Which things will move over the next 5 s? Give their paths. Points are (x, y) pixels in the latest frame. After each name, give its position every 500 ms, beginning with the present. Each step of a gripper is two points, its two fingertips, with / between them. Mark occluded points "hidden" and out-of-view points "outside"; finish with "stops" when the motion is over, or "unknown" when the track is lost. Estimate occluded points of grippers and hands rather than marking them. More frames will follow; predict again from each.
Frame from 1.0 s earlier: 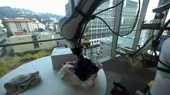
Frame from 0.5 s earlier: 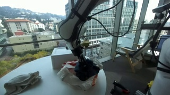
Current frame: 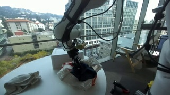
white and red plastic bag: (79, 74) (80, 74) (79, 74) (79, 74) (78, 73) (77, 72) stops
gripper: (82, 70)/(81, 71) (83, 68)/(83, 69) (83, 70)/(83, 71) (84, 73)/(84, 73) (79, 71)/(79, 71) (77, 66)/(77, 69) (76, 57)/(74, 60) (76, 58)/(71, 60) (74, 64)/(67, 64) (73, 68)/(67, 69) (70, 68)/(64, 71)

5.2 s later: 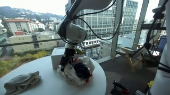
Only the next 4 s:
white and red plastic bag: (76, 71) (76, 71) (75, 71) (72, 70) (65, 67) (60, 66) (59, 69) (56, 71) (53, 72)
dark navy cloth: (81, 70) (81, 70) (80, 70) (76, 69) (70, 68) (64, 68) (61, 71) (59, 72) (55, 73)
gripper: (69, 69)/(63, 71) (67, 72)/(63, 73) (63, 69)/(62, 69) (57, 59)/(57, 59) (49, 41)/(48, 41) (51, 45)/(51, 44) (56, 56)/(55, 56) (61, 59)/(58, 57) (70, 51)/(64, 50)

